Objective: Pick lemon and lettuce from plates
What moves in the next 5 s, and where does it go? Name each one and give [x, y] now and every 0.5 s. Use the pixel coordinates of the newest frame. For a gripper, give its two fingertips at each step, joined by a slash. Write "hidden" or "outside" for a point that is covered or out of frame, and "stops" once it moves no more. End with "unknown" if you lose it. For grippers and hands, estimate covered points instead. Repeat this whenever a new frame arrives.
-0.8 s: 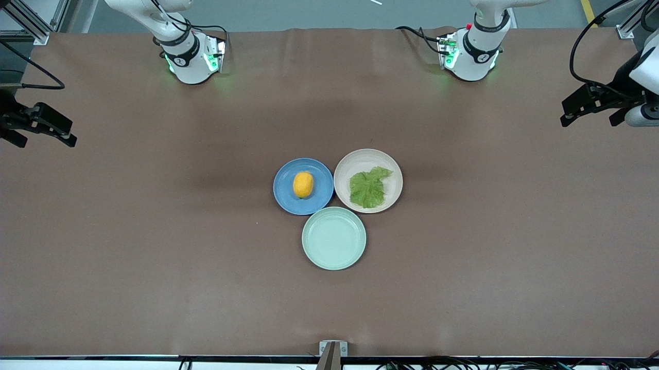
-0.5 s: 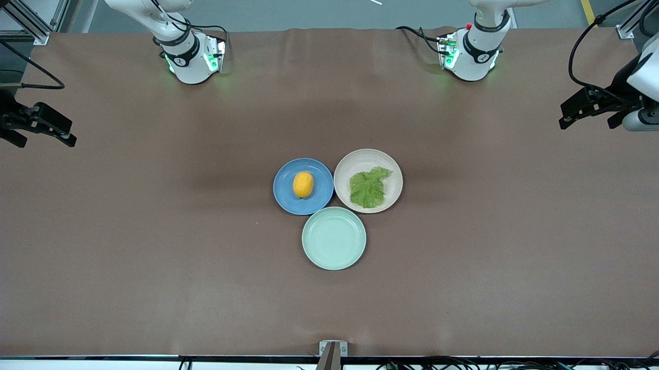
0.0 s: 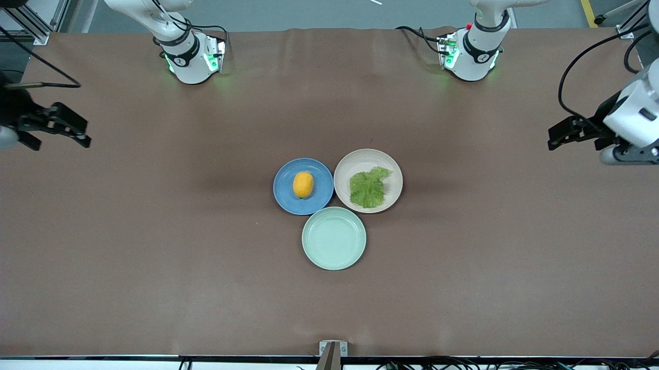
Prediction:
yellow lemon: [303, 185] [303, 185] [303, 185] [303, 185] [303, 185] [303, 185] [293, 184] [256, 189] [170, 205] [110, 217] [122, 216]
green lettuce leaf: [370, 187] [370, 187] [370, 187] [370, 187] [370, 187] [370, 187] [370, 187] [378, 189] [404, 200] [435, 207] [472, 204]
robot's left gripper: [550, 147]/[593, 147] [504, 173]/[542, 171] [427, 192]/[456, 182] [392, 190]/[411, 173] [378, 184]/[390, 168] [375, 191]/[385, 176] [372, 191]/[380, 180] [375, 190]/[376, 189] [393, 197]/[394, 196] [443, 212]/[444, 211] [491, 210]/[492, 209]
robot's right gripper: [43, 146]/[89, 144] [144, 162]/[186, 159] [236, 154]/[272, 149] [282, 174]/[311, 171] [289, 179]/[316, 178] [292, 182]/[316, 182] [296, 184]/[313, 184] [240, 167]/[261, 168] [111, 192]/[132, 190] [102, 213]/[120, 211] [117, 211]/[134, 210]

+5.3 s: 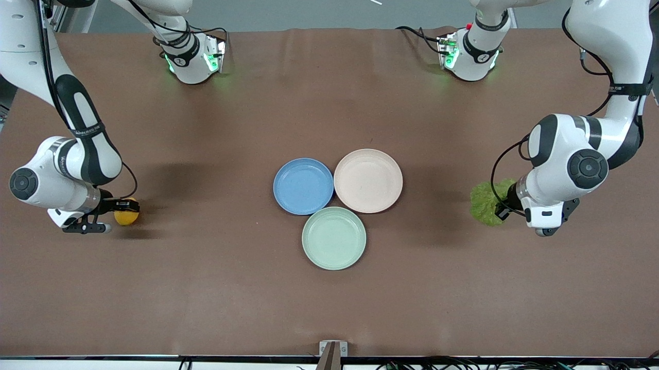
robot's left gripper: [500, 207]/[500, 206] [505, 203]/[506, 202] [502, 203]/[504, 200] [498, 210]/[504, 204] [498, 226]/[516, 210] [537, 214]/[570, 201] [566, 173]/[608, 162] [573, 129]/[619, 122] [571, 118]/[615, 113] [554, 119]/[597, 116] [552, 117]/[595, 115]
robot's right gripper: [119, 209]/[136, 209] [103, 205]/[130, 204] [79, 167]/[113, 164] [81, 147]/[120, 144] [59, 142]/[102, 141] [44, 143]/[89, 141] [40, 142]/[85, 141] [36, 140]/[82, 138] [35, 140]/[81, 138] stops

